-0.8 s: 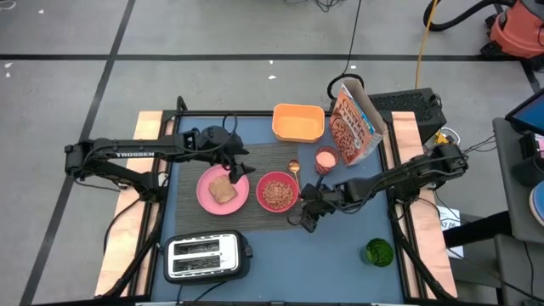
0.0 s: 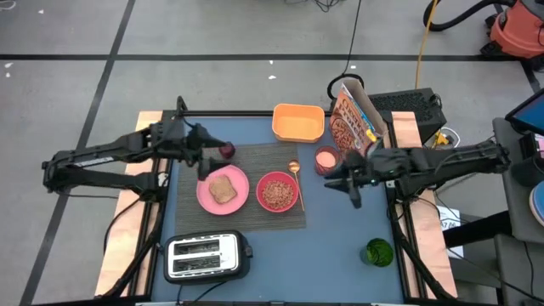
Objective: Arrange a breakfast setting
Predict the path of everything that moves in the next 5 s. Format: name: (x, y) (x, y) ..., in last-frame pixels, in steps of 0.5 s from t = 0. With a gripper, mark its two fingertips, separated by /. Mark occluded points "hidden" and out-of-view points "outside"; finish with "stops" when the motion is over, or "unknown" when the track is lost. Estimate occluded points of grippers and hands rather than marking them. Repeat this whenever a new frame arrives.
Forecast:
robot's left gripper: (229, 145)/(233, 163) (201, 141)/(203, 161) (200, 152)/(201, 171) (208, 154)/(209, 174) (212, 159)/(212, 179) stops
robot's right gripper: (326, 185)/(326, 179) (352, 169)/(351, 162) (359, 166)/(358, 159) (359, 166)/(358, 159) (363, 166)/(361, 158) (369, 170)/(368, 162) (357, 179)/(356, 171) (352, 182)/(351, 176) (344, 185)/(344, 178) stops

